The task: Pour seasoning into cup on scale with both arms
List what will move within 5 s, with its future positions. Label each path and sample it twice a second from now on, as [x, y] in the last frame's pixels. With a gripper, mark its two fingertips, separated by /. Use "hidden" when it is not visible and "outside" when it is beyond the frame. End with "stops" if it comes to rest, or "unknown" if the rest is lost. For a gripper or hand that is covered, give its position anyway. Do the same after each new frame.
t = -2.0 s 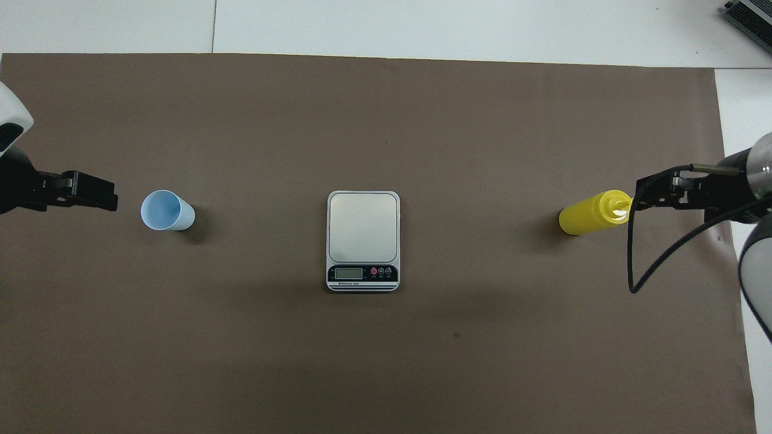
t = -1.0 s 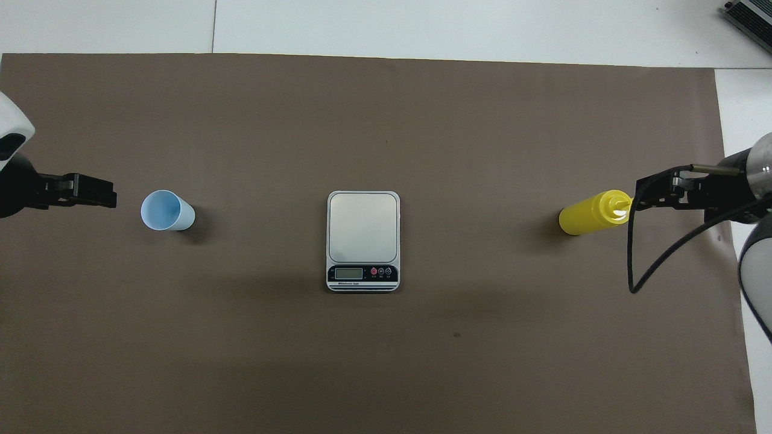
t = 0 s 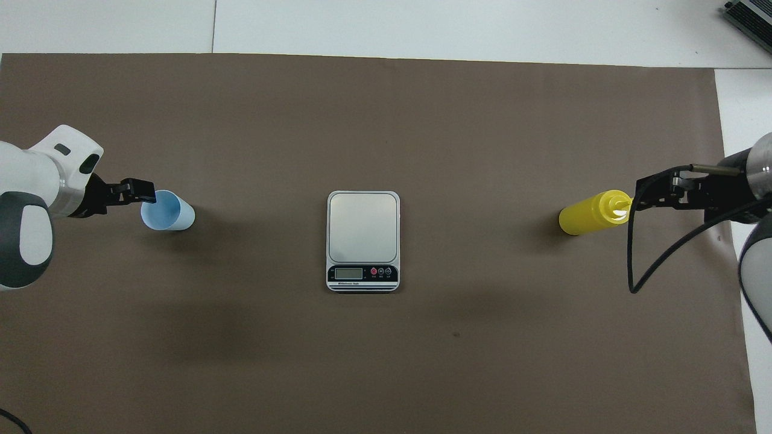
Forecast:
light blue cup: [168, 211] [168, 211] [166, 200] [161, 182] [212, 156] [320, 190] [354, 206] [361, 218] stops
robot's left gripper: [147, 194]/[101, 205] [161, 205]/[117, 218] [163, 210]/[146, 215] [146, 189]/[145, 189] [197, 157]/[196, 157] [312, 196]/[310, 196] [338, 209]/[337, 209] [346, 219]/[344, 219] [349, 223]/[348, 223] [356, 221]/[342, 223] [324, 187]/[276, 198]

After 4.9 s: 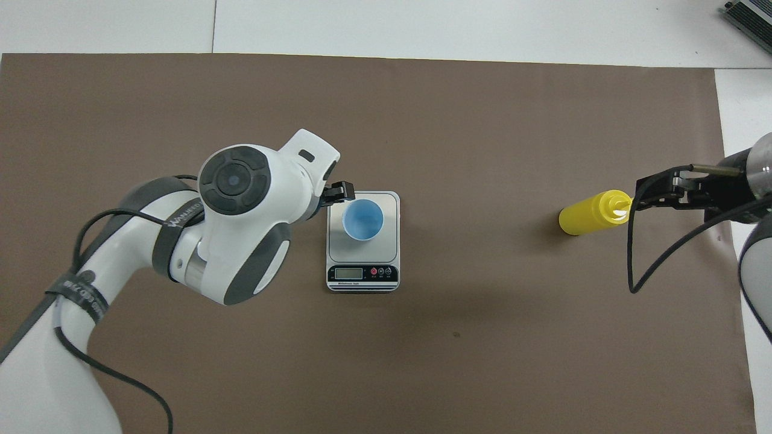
robot's left gripper: [338, 194]/[293, 204] [253, 172]/[199, 177] [172, 189]/[111, 182] [129, 192]/[62, 187] [111, 195]/[45, 190] [111, 203]/[45, 197] [102, 203]/[33, 196] stops
robot's right gripper: [705, 214]/[639, 203] [705, 214]/[639, 203] [705, 214]/[639, 203] [705, 214]/[639, 203] [705, 214]/[639, 203] [705, 214]/[639, 203] [706, 214]/[639, 202] [710, 208]/[651, 185] [712, 217]/[677, 169] [714, 222]/[687, 176] [694, 218]/[673, 173]

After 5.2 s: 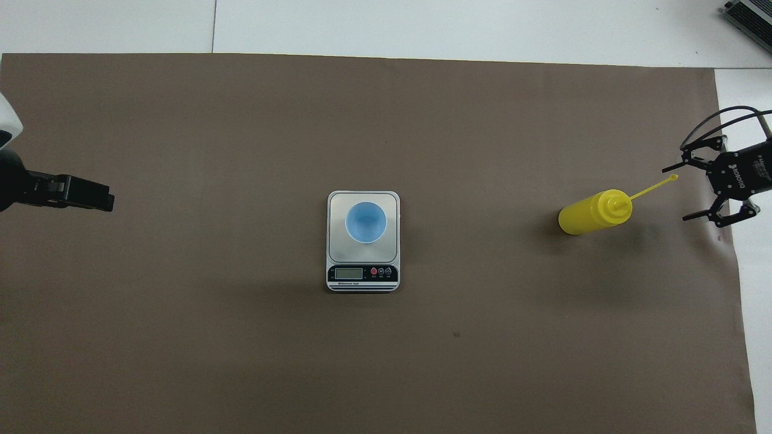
yellow squeeze bottle: [595, 212] [595, 212] [595, 212] [595, 212] [595, 210] [574, 189] [518, 158] [478, 145] [463, 140] [444, 145] [433, 150]
robot's right gripper: [685, 214]/[665, 171] [663, 211]/[647, 166] [625, 221]/[613, 178] [607, 230]/[596, 188] [596, 225]/[589, 195] [584, 207]/[579, 176] [516, 173]/[515, 145] [468, 165]/[469, 137] [461, 159]/[453, 131] [442, 163]/[427, 140] [438, 161]/[418, 142]

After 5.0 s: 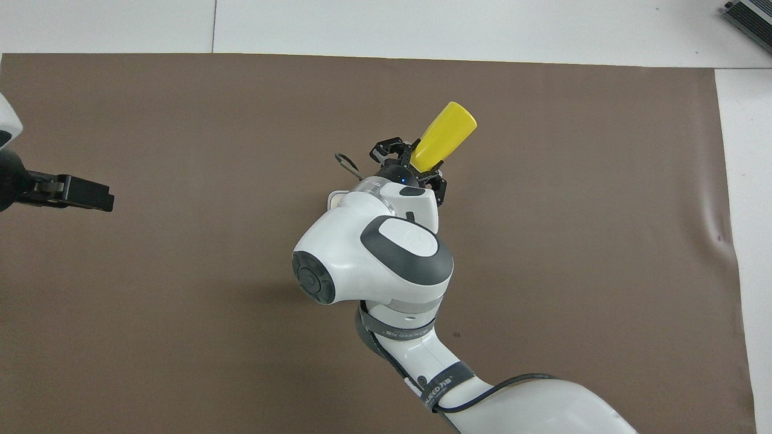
yellow squeeze bottle: [433, 149] [425, 162] [423, 165] [422, 166] [422, 164] [436, 152] [456, 142] [477, 132] [521, 138] [570, 167] [579, 192]
robot's left gripper: [104, 201]/[37, 197] [104, 201]/[37, 197] [104, 201]/[37, 197] [104, 201]/[37, 197] [104, 201]/[37, 197] [104, 201]/[37, 197] [104, 201]/[37, 197] [97, 202]/[29, 198] [87, 201]/[18, 200] stops
robot's right gripper: [438, 161]/[418, 142] [429, 173]/[409, 155] [428, 176]/[408, 157] [423, 178]/[405, 159] [425, 176]/[407, 156] [433, 169]/[419, 145] [452, 164]/[448, 135] [483, 151]/[485, 120] [518, 156]/[520, 127] [565, 182]/[565, 155] [576, 205]/[575, 179]

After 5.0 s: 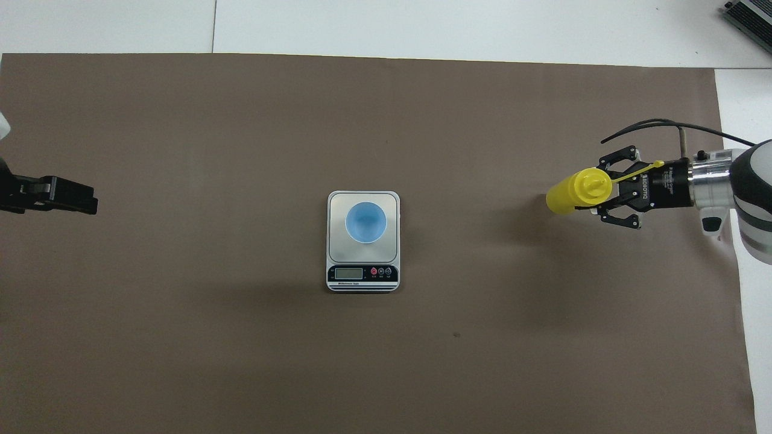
robot's right gripper: [576, 205]/[575, 179] [574, 207]/[573, 184] [591, 214]/[589, 166] [637, 217]/[616, 174] [662, 205]/[621, 173] [678, 179]/[623, 162] [726, 186]/[660, 169] [708, 197]/[639, 185] [699, 201]/[631, 194] [689, 201]/[621, 197] [675, 202]/[609, 198]

